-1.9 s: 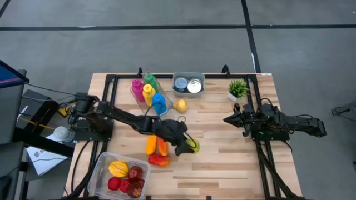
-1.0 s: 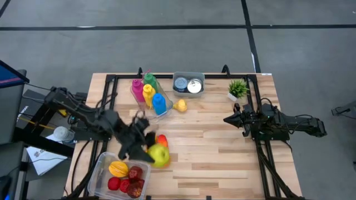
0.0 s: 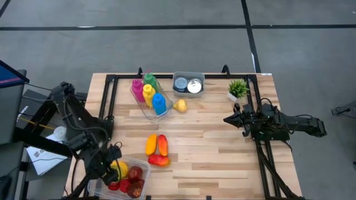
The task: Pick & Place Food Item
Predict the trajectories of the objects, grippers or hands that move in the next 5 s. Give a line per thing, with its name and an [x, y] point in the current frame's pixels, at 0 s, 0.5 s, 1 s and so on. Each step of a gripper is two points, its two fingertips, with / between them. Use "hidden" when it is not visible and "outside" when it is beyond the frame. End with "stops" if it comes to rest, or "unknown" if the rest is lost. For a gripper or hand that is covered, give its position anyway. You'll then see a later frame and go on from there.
green apple: [112, 174] [117, 177] [118, 177] [121, 183] [122, 184] [125, 183] [129, 182] [132, 184] [134, 164] [132, 145] [123, 136]
robot's left gripper: [112, 171]/[117, 181] [116, 175]/[122, 184] [117, 175]/[123, 184] [120, 183]/[126, 190] [122, 182]/[128, 188] [120, 183]/[129, 188] [124, 182]/[132, 186] [129, 185]/[136, 186] [134, 161]/[128, 154] [135, 146]/[119, 148] [128, 123]/[126, 140]

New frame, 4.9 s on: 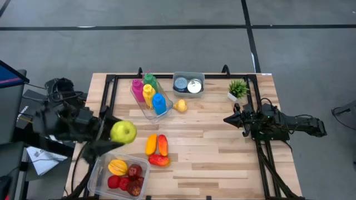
green apple: [123, 132] [121, 153] [118, 165] [119, 170] [121, 173] [120, 176] [120, 180] [121, 185] stops
robot's left gripper: [128, 125]/[121, 143] [126, 150]/[129, 162] [116, 161]/[123, 173] [118, 166]/[125, 177] [116, 169]/[124, 180] [117, 177]/[123, 188] [119, 178]/[127, 189] [117, 174]/[124, 183] [138, 140]/[142, 141] [161, 121]/[164, 125] [173, 132]/[180, 139]

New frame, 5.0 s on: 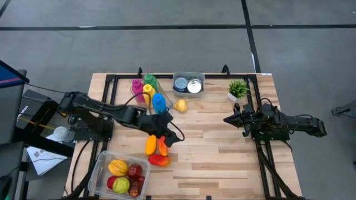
yellow pear: [180, 106] [180, 106] [180, 106] [180, 106] [180, 106] [181, 109] [190, 130] [204, 159] [192, 175] [159, 177] [135, 172]
robot's left gripper: [173, 132]/[180, 139] [181, 104]/[188, 114] [184, 94]/[190, 104] [182, 98]/[187, 108] [181, 101]/[185, 110] [182, 104]/[186, 112] [191, 125]/[195, 133] [207, 159]/[208, 167] [195, 170]/[189, 180] [159, 164]/[152, 178] [134, 162]/[136, 172]

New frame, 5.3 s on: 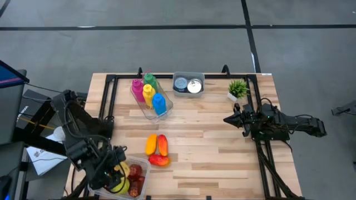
robot's left gripper: [120, 165]/[123, 175] [116, 159]/[118, 170] [117, 158]/[118, 170] [121, 157]/[124, 170] [124, 164]/[129, 173] [161, 125]/[163, 133] [175, 127]/[180, 135] [165, 123]/[173, 131] [159, 132]/[169, 138] [159, 139]/[170, 143] [159, 145]/[170, 147]

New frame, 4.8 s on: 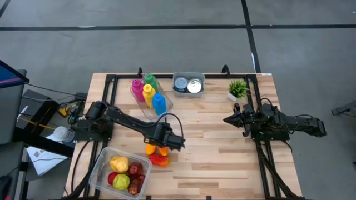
red-orange mango: [162, 145] [162, 145] [162, 144] [162, 140] [162, 139] [163, 140] [167, 139] [174, 138] [162, 152] [143, 169] [122, 170]
robot's left gripper: [160, 142]/[171, 144] [157, 149]/[168, 150] [158, 148]/[169, 149] [157, 142]/[168, 142] [157, 141]/[168, 141] [158, 141]/[168, 141] [165, 143]/[172, 143] [184, 135]/[188, 136] [168, 152]/[166, 157] [141, 171]/[145, 174] [117, 175]/[125, 176]

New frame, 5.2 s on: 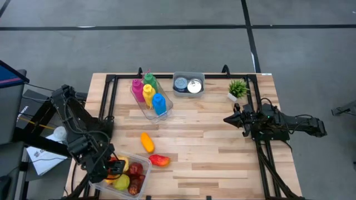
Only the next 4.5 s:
robot's left gripper: [107, 174]/[116, 175] [98, 174]/[107, 176] [100, 174]/[109, 178] [100, 174]/[110, 178] [99, 174]/[112, 179] [125, 171]/[134, 174] [170, 141]/[172, 147] [187, 149]/[188, 157] [172, 153]/[173, 161] [174, 149]/[175, 158]

